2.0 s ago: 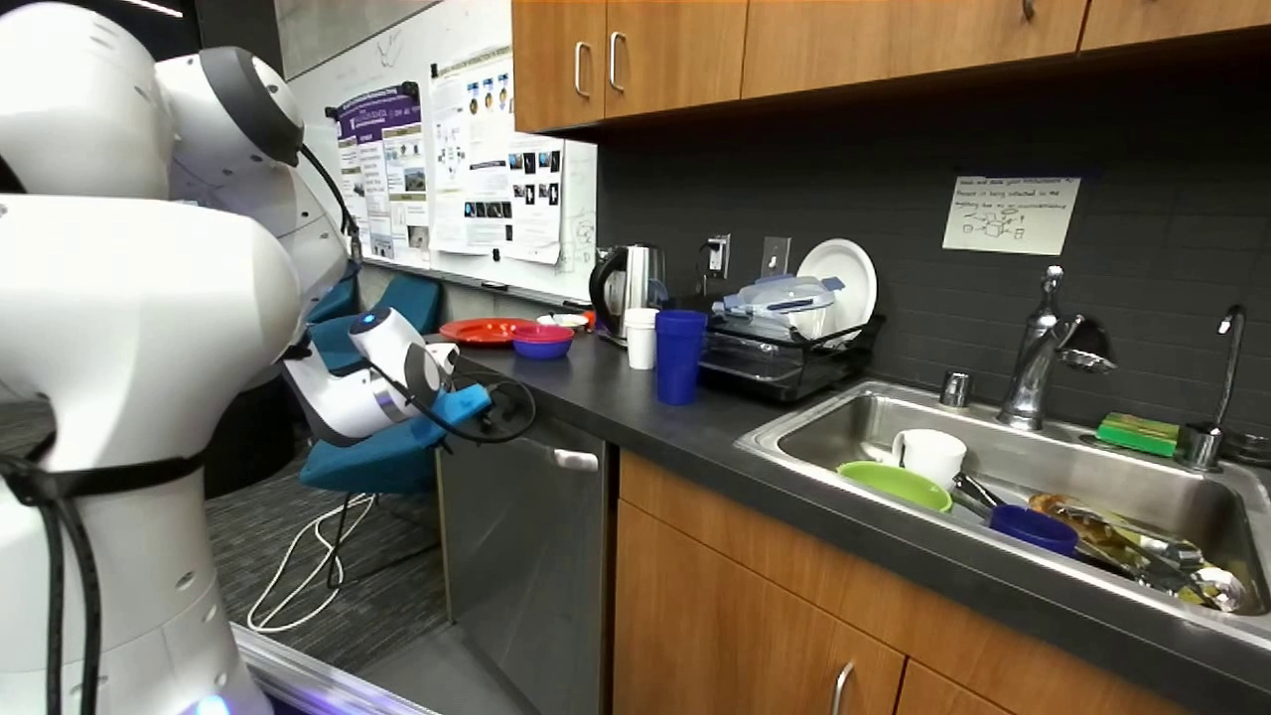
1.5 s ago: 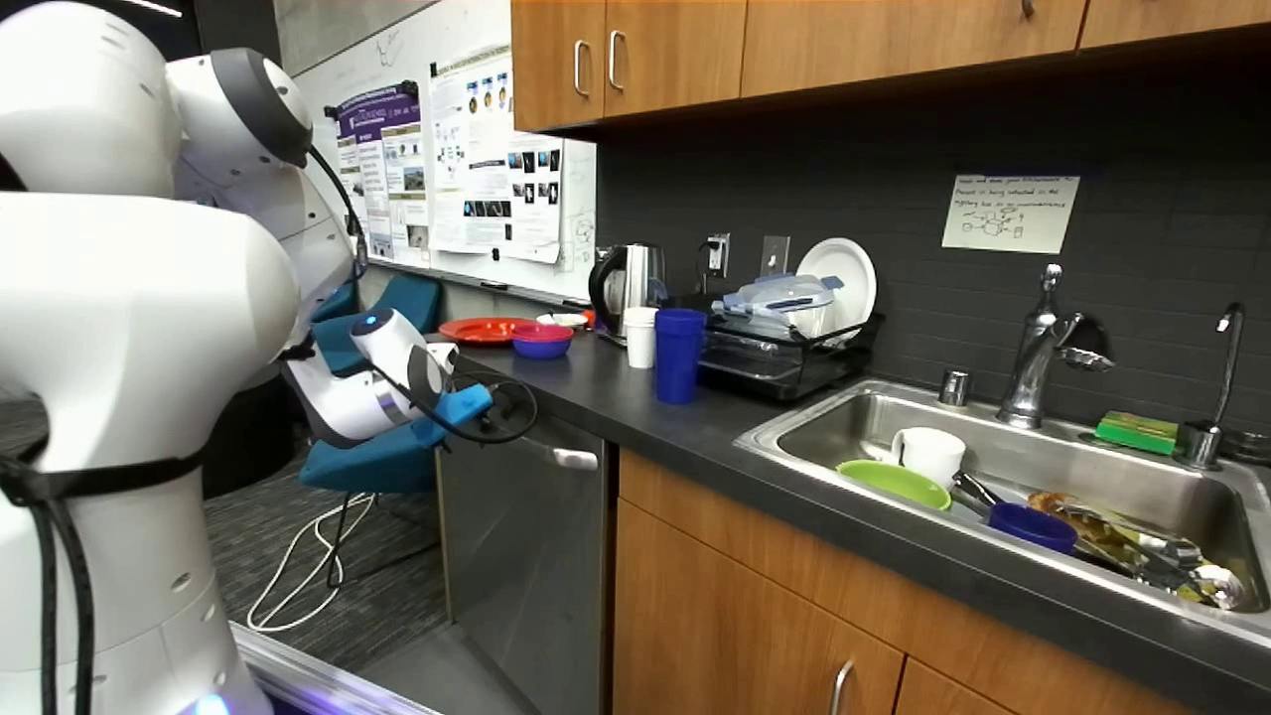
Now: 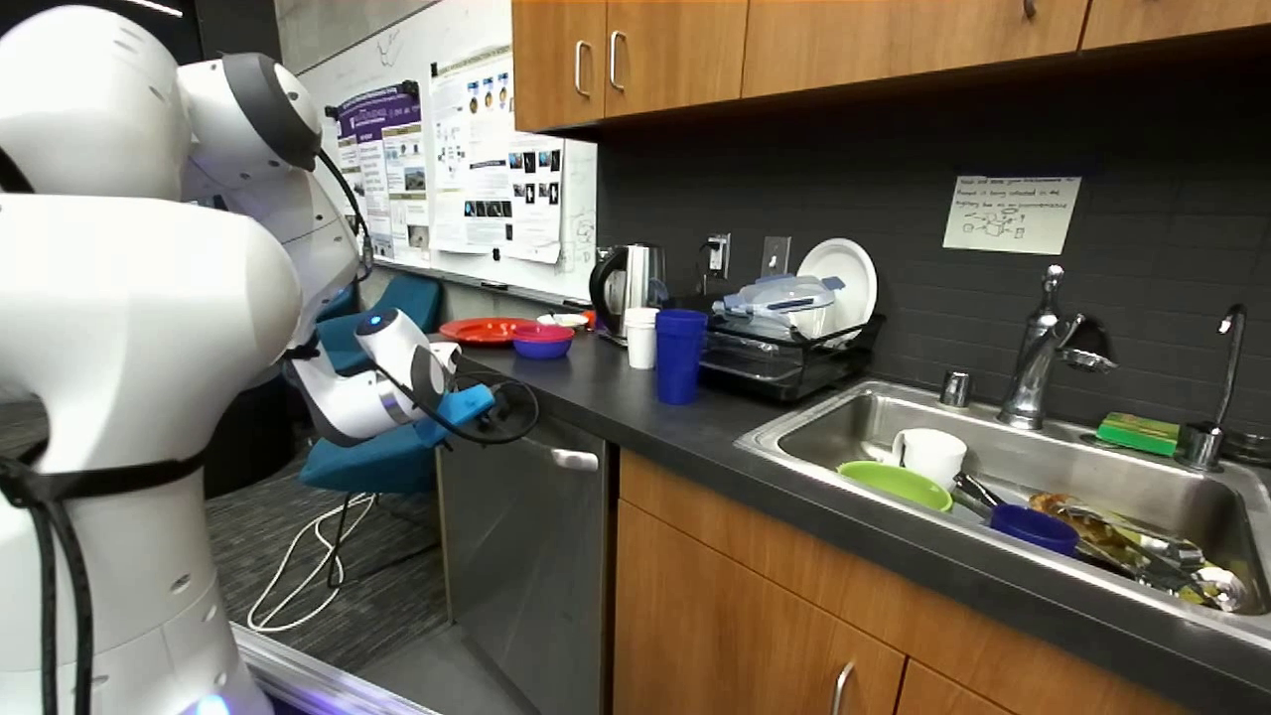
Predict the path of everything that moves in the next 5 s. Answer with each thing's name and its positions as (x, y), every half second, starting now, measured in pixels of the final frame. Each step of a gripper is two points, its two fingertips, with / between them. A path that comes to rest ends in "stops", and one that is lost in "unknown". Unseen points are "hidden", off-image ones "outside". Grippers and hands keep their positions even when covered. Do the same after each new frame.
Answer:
gripper: (487, 422)/(451, 447) (489, 424)/(453, 449) (490, 426)/(453, 448) (490, 426)/(452, 447) (484, 423)/(450, 451) (484, 423)/(455, 456) (484, 423)/(455, 456) (484, 424)/(451, 453) (484, 424)/(451, 453) (500, 430)/(467, 463) (487, 447)/(449, 479)

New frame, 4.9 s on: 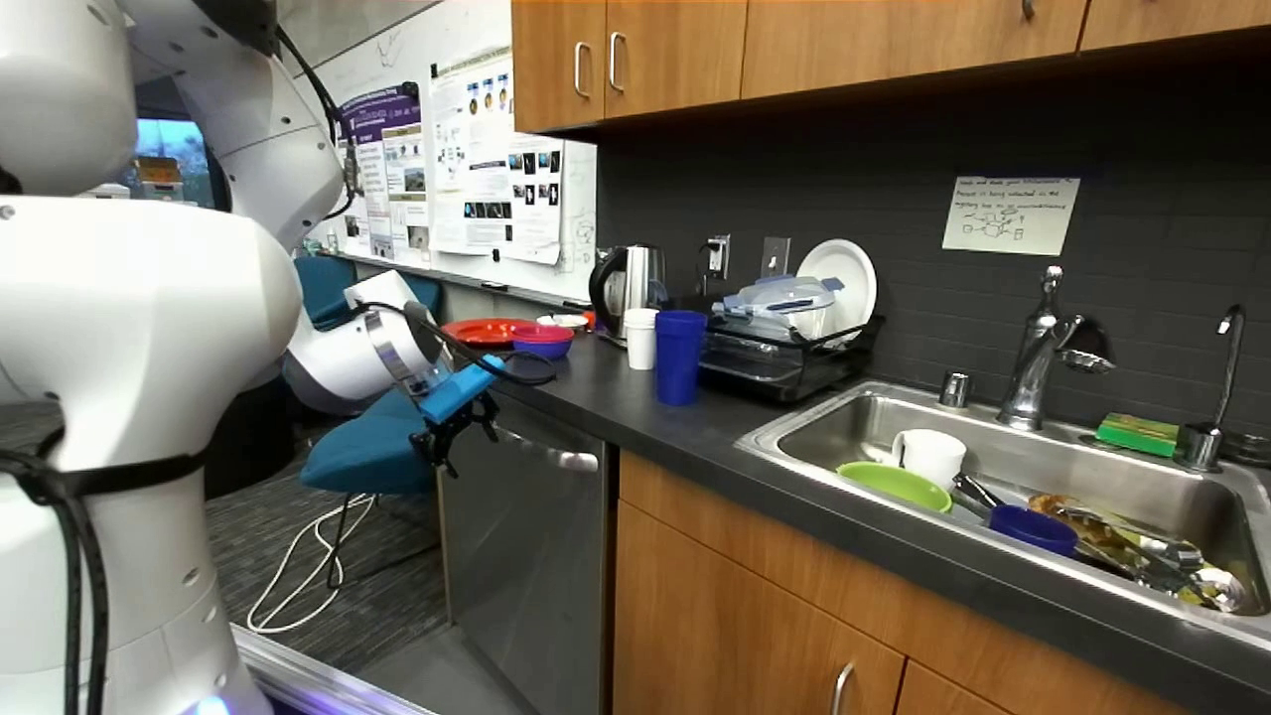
gripper: (493, 440)/(457, 473) (464, 448)/(424, 481) (442, 444)/(400, 477) (431, 449)/(387, 482) (432, 449)/(387, 482) (432, 449)/(387, 482) (432, 447)/(388, 480) (432, 399)/(396, 431) (433, 378)/(401, 409) (459, 377)/(428, 407) (473, 390)/(440, 418)

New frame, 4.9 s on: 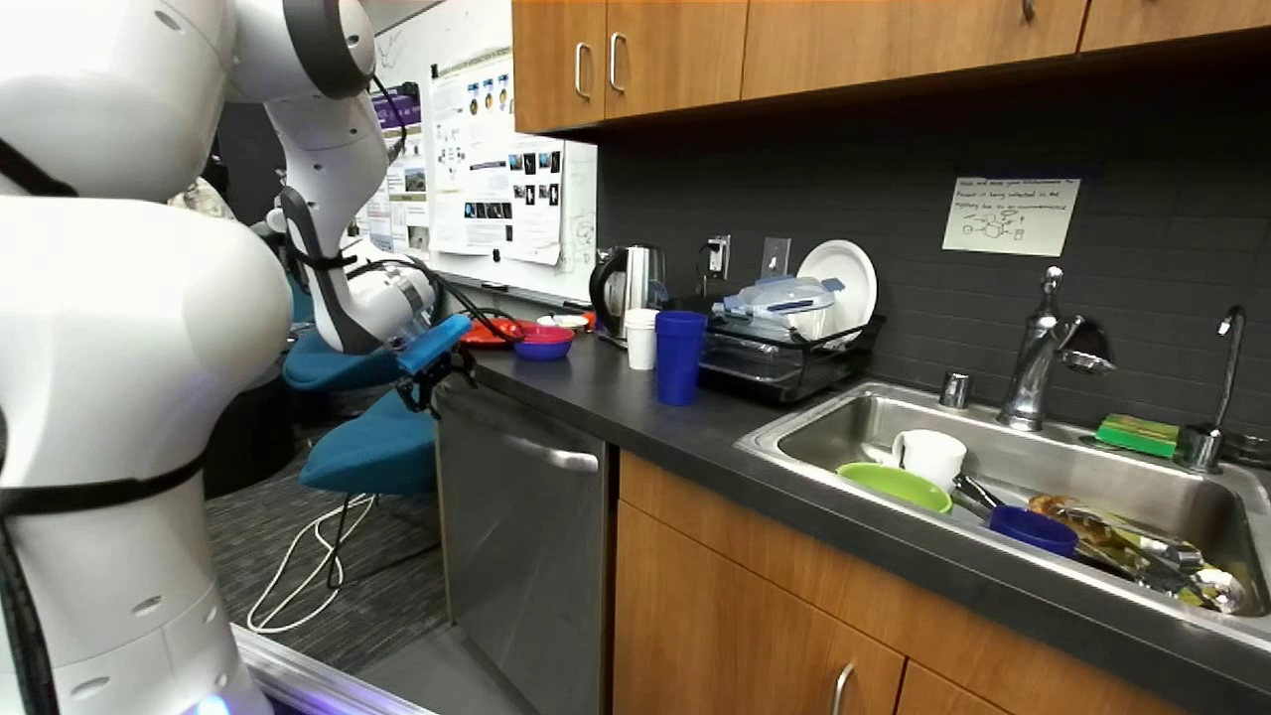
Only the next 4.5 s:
gripper: (472, 387)/(440, 416) (474, 405)/(439, 433) (473, 407)/(438, 434) (490, 404)/(456, 430) (492, 417)/(457, 443) (490, 431)/(453, 456) (484, 433)/(447, 456) stops

